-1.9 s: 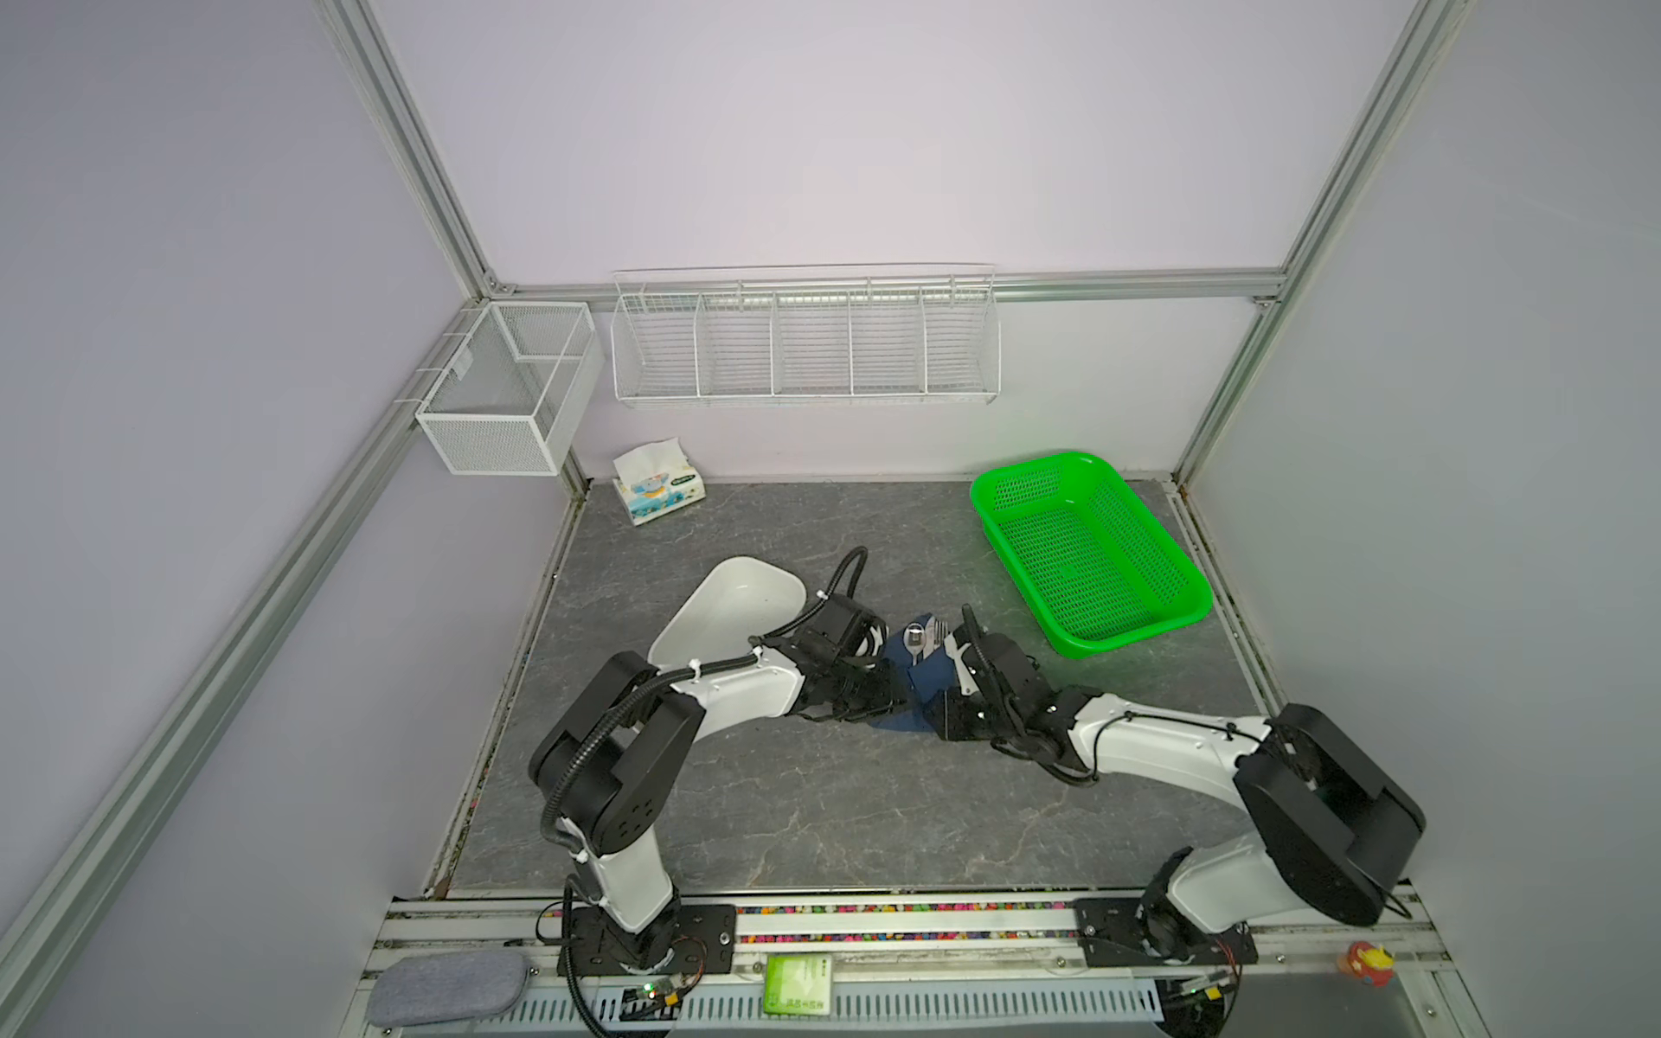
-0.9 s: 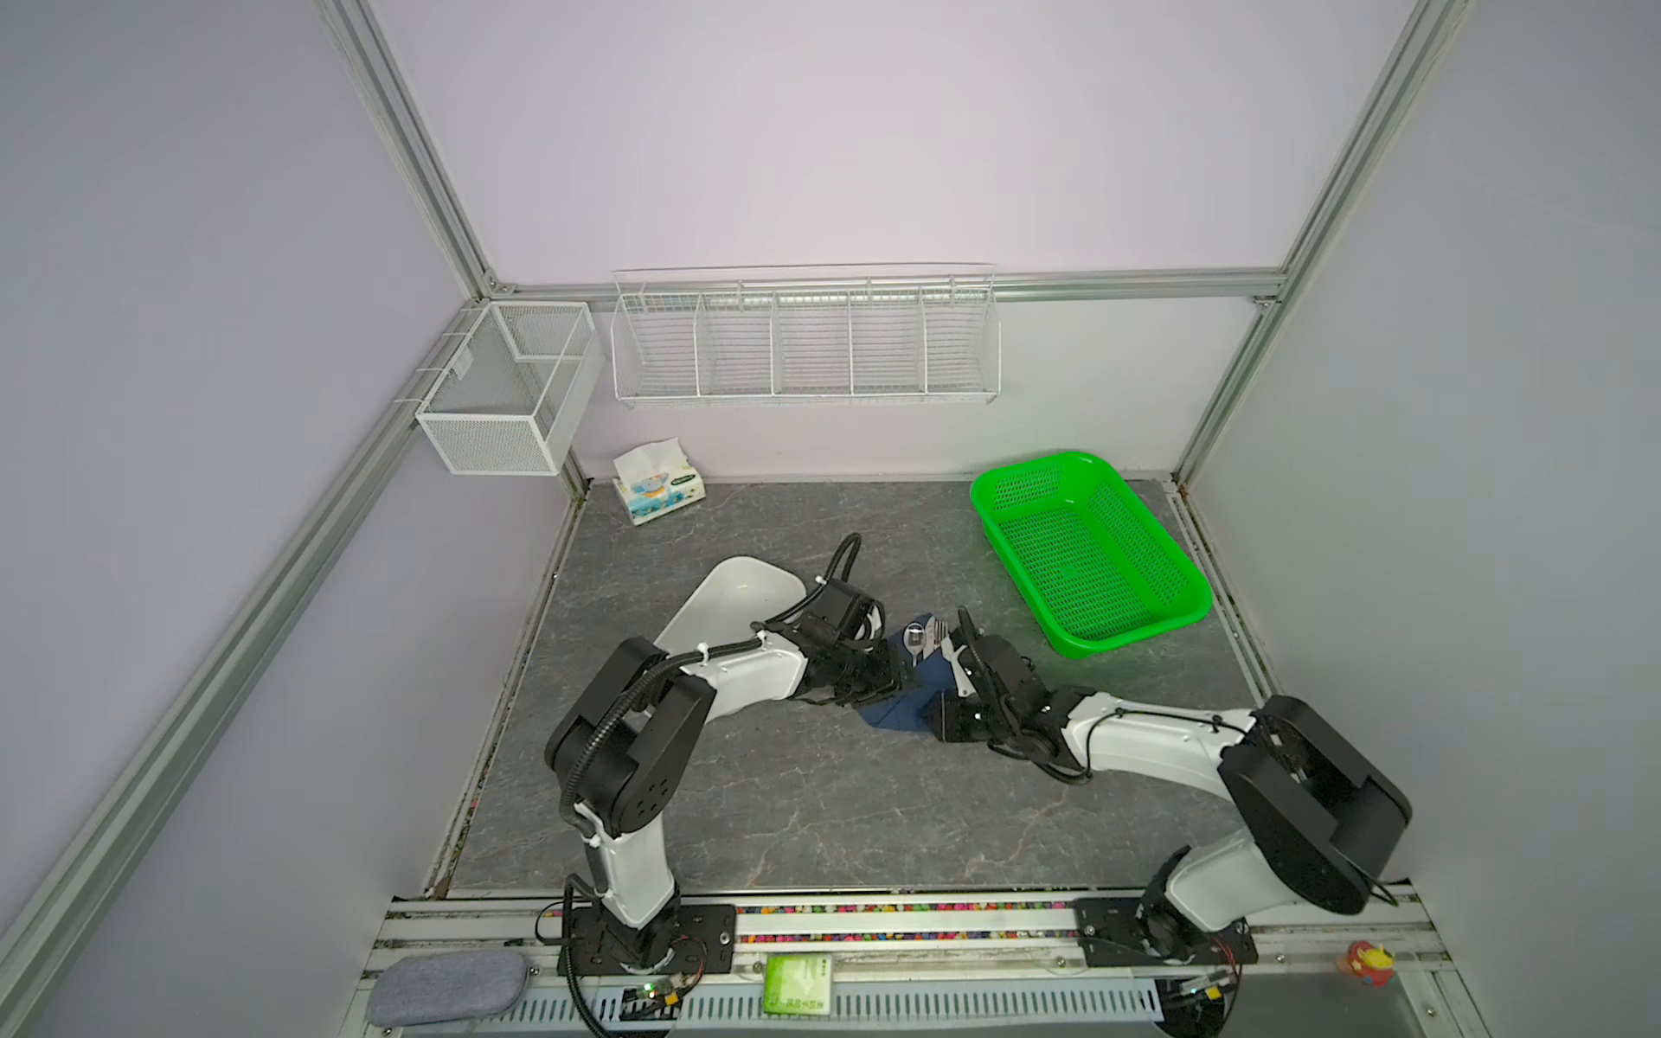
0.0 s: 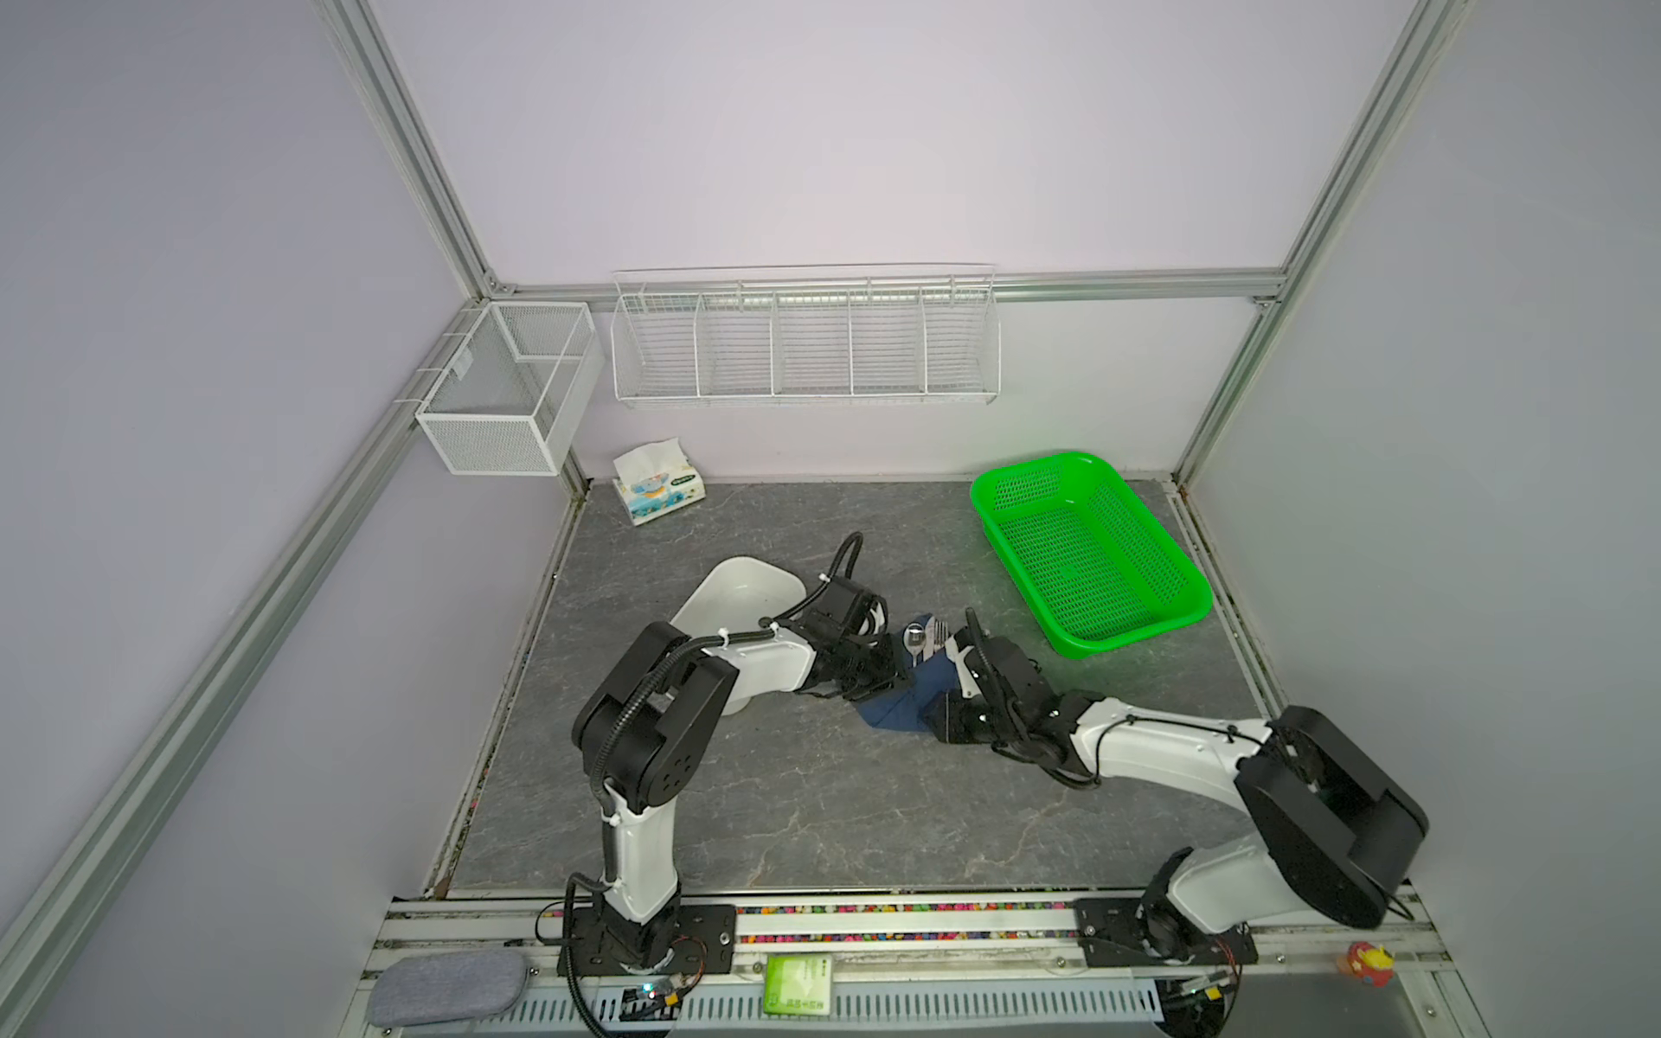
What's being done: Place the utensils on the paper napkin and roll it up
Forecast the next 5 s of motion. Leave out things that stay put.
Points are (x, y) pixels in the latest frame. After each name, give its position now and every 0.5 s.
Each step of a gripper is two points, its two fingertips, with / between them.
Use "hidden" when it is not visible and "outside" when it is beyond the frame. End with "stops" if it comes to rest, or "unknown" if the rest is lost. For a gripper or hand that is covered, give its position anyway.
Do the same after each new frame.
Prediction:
right gripper: (937, 727)/(939, 706) (958, 721)/(960, 708) (952, 719)/(955, 708) (937, 719)/(940, 708) (932, 715)/(935, 704) (944, 707)/(947, 697) (944, 702)/(946, 692) (940, 696)/(942, 688) (933, 689)/(936, 681) (923, 691)/(925, 682) (913, 697)/(915, 688)

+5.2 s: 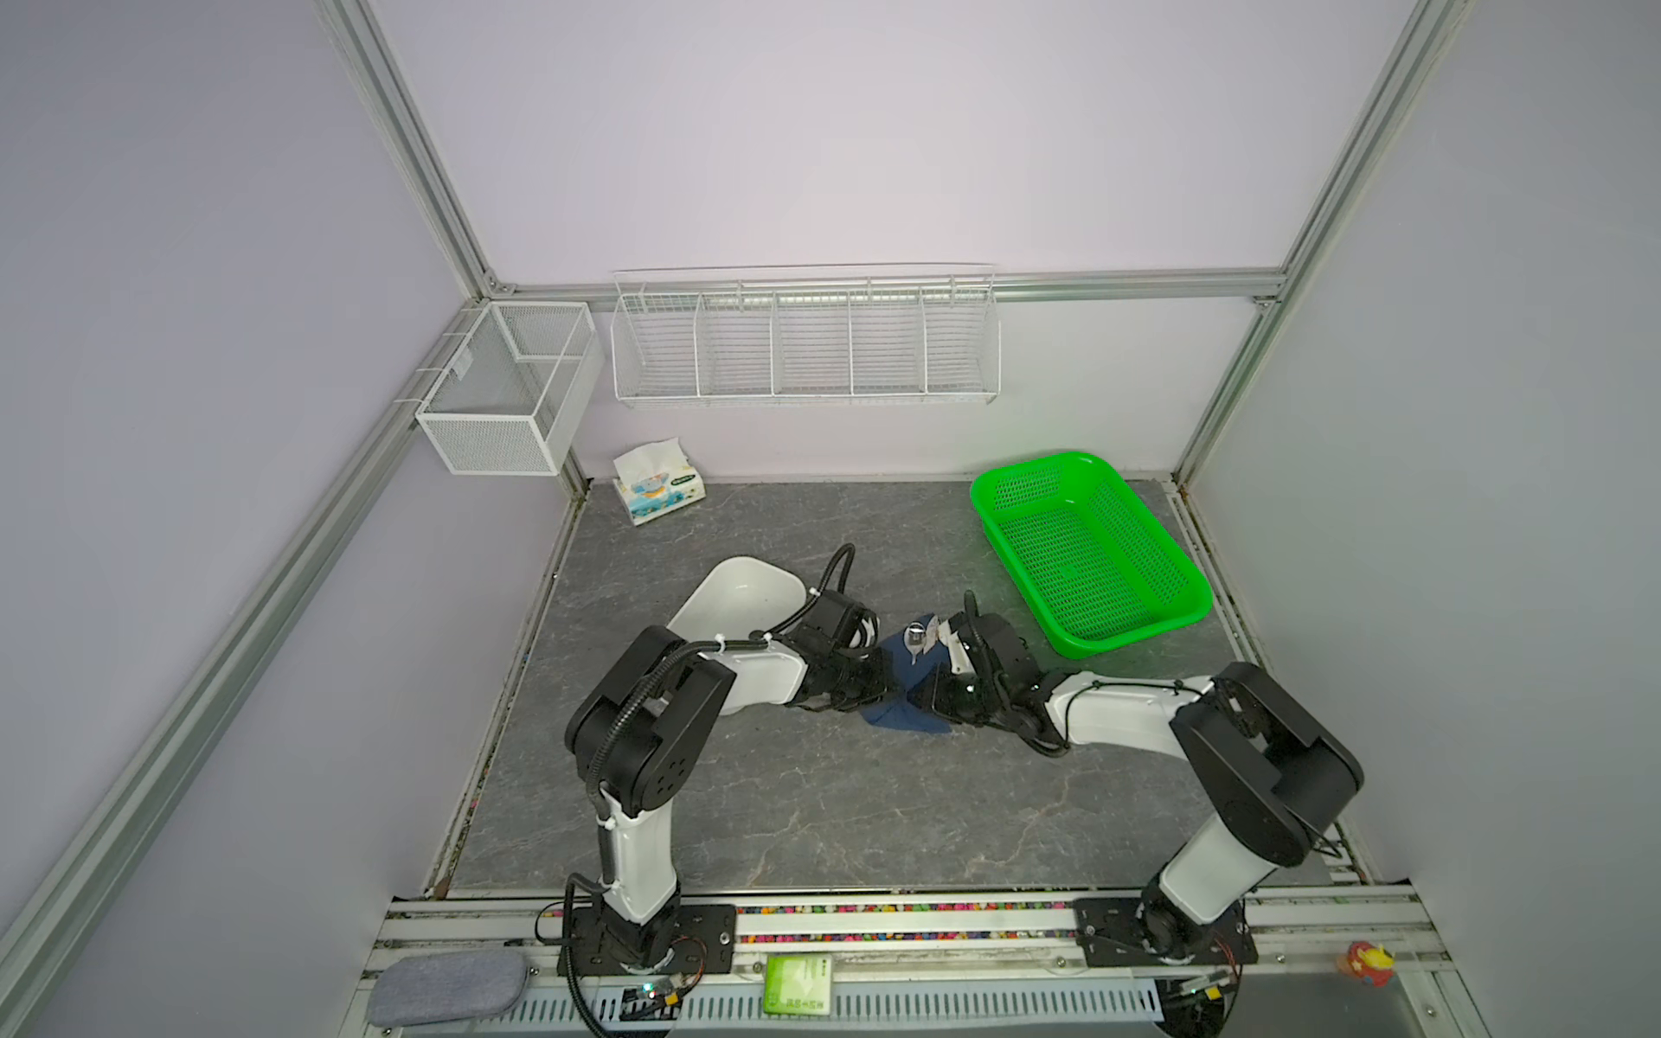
left gripper: (893, 695)/(898, 685) (893, 695)/(898, 685) (892, 694)/(897, 684) (880, 689)/(885, 677) (863, 683)/(869, 670) (861, 684)/(866, 670) (859, 685)/(864, 670) (864, 689)/(869, 676) (864, 693)/(869, 680) (881, 686)/(886, 673) (895, 681)/(901, 670)

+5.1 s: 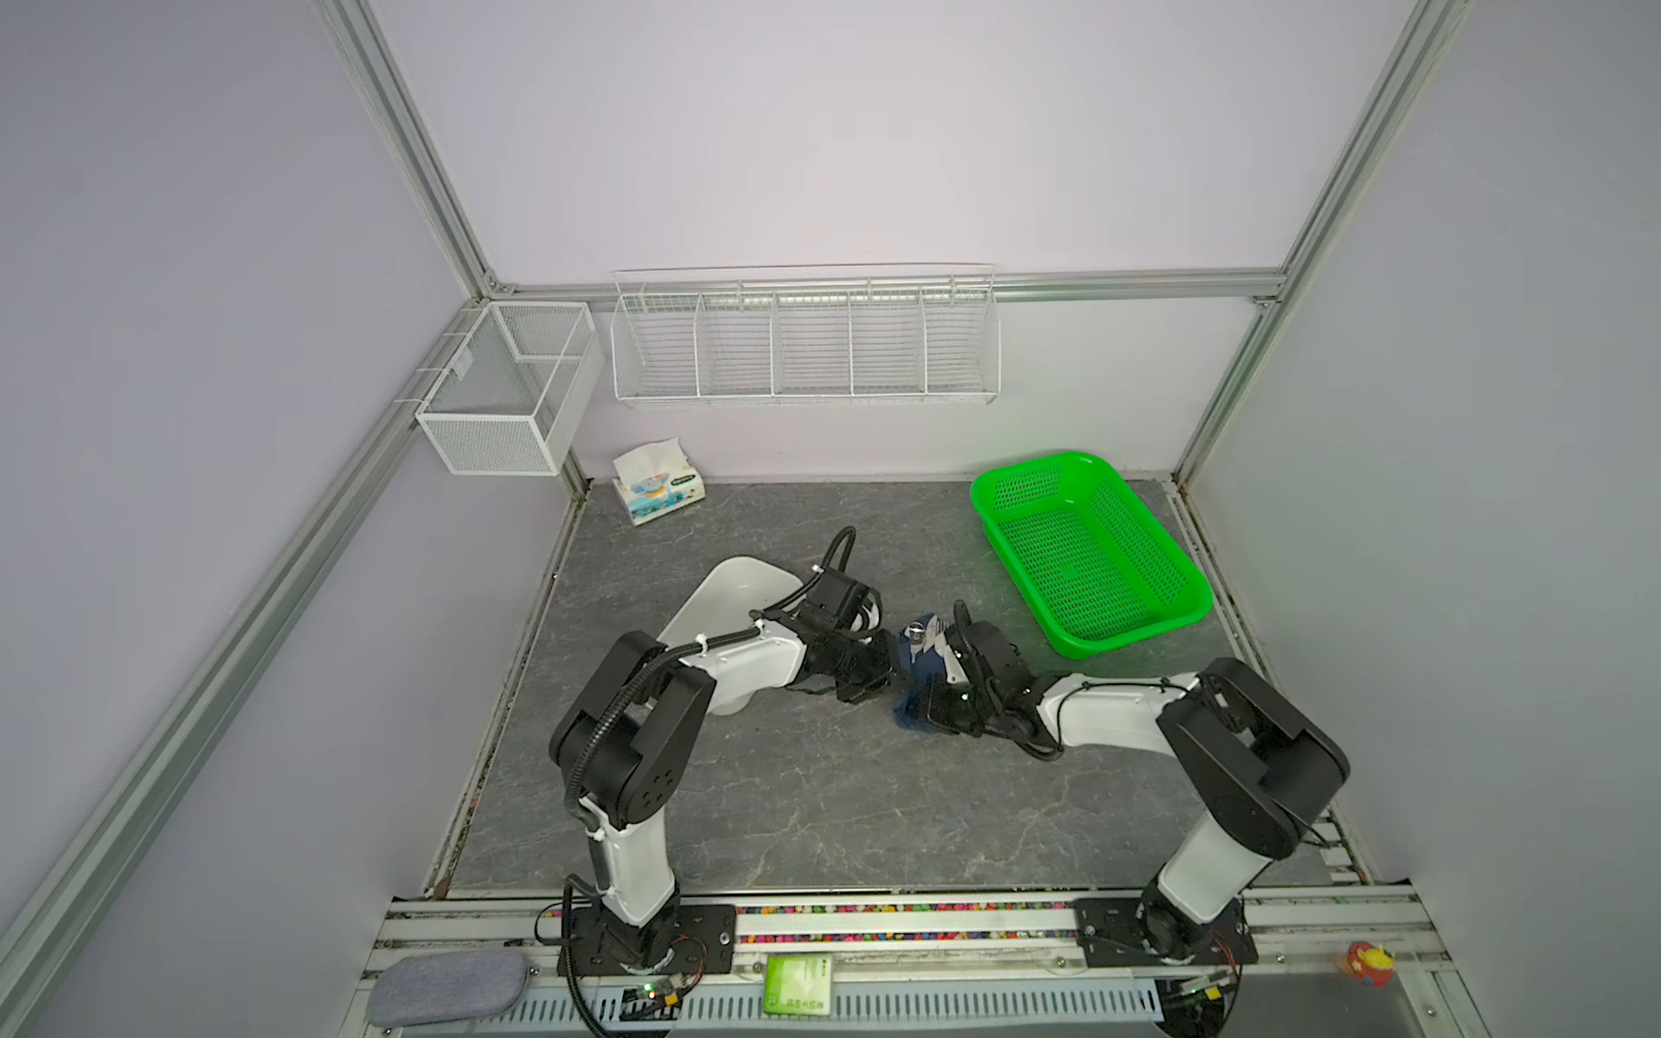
left gripper: (898, 680)/(903, 670) (895, 677)/(901, 667) (897, 679)/(902, 669) (908, 680)/(914, 670) (917, 681)/(922, 671) (919, 682)/(924, 672) stops
right gripper: (911, 711)/(914, 701) (919, 714)/(921, 703) (922, 714)/(925, 703) (923, 714)/(925, 703) (925, 715)/(928, 704) (929, 716)/(931, 706) (932, 718)/(934, 708) (932, 721)/(934, 711) (938, 717)/(940, 707) (946, 705)/(950, 693) (934, 702)/(941, 688)

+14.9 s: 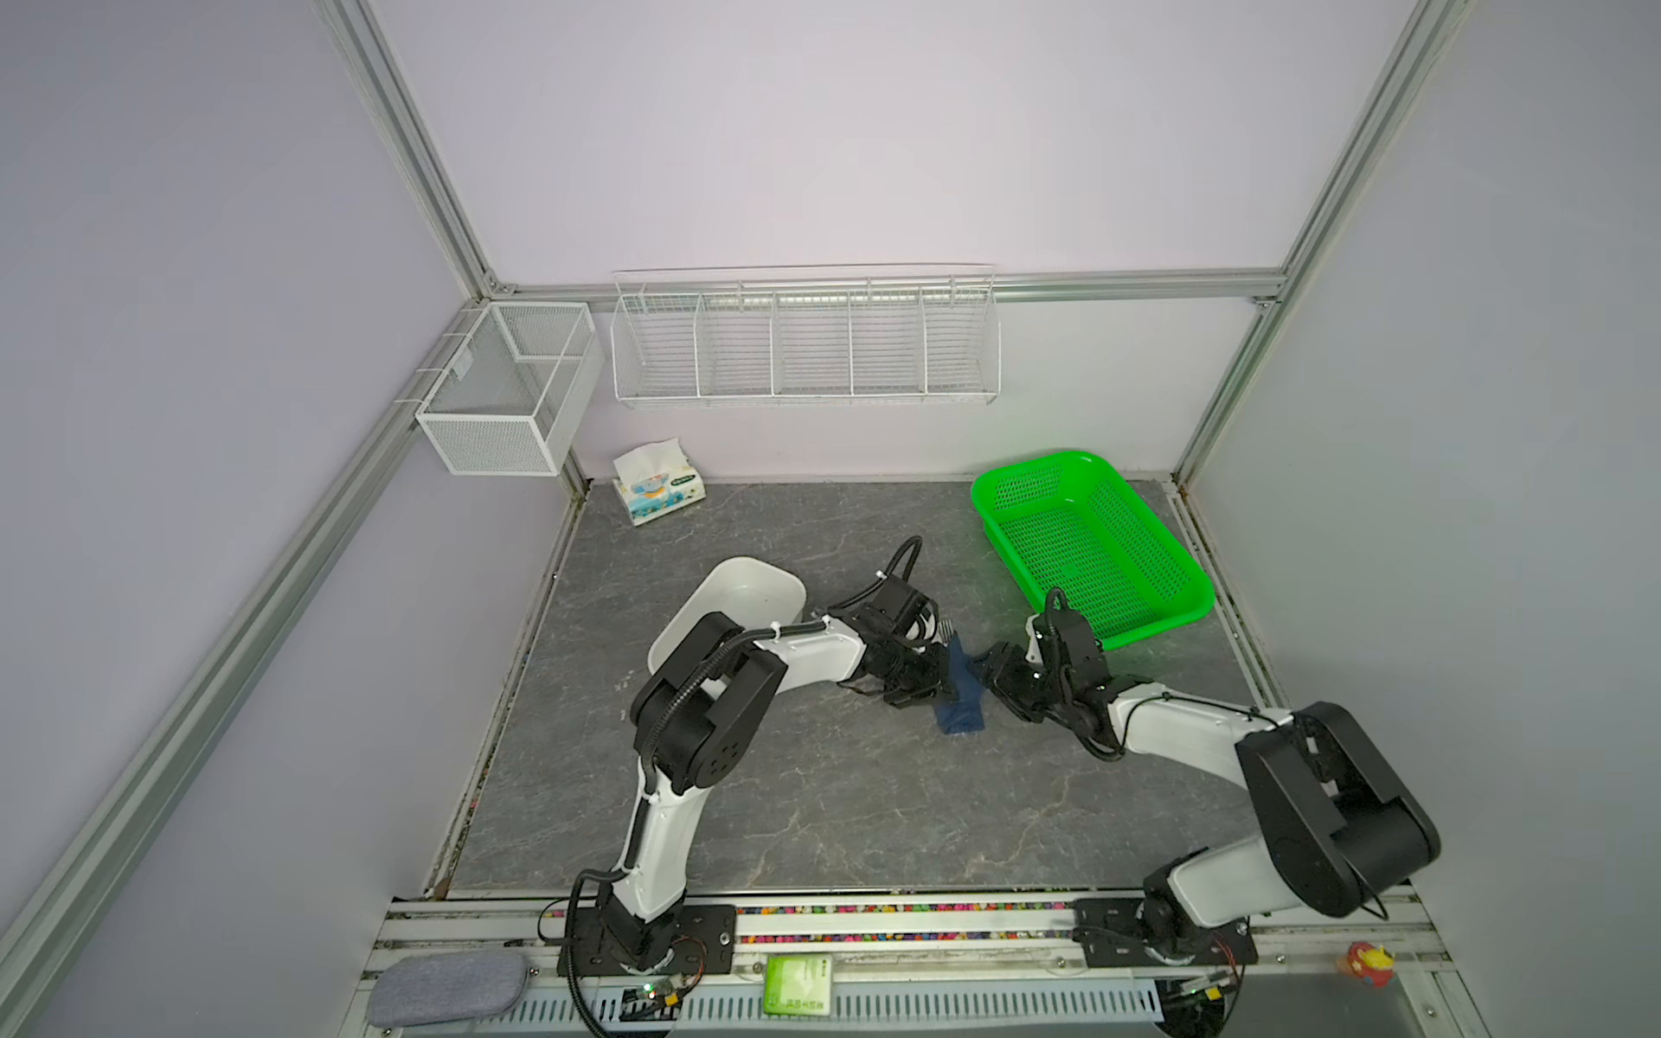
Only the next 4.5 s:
right gripper: (976, 667)/(984, 657) (968, 677)/(976, 667) (972, 676)/(979, 666) (975, 676)/(983, 665) (978, 675)/(986, 664) (971, 692)/(978, 682) (982, 711)/(987, 700) (992, 721)/(998, 711) stops

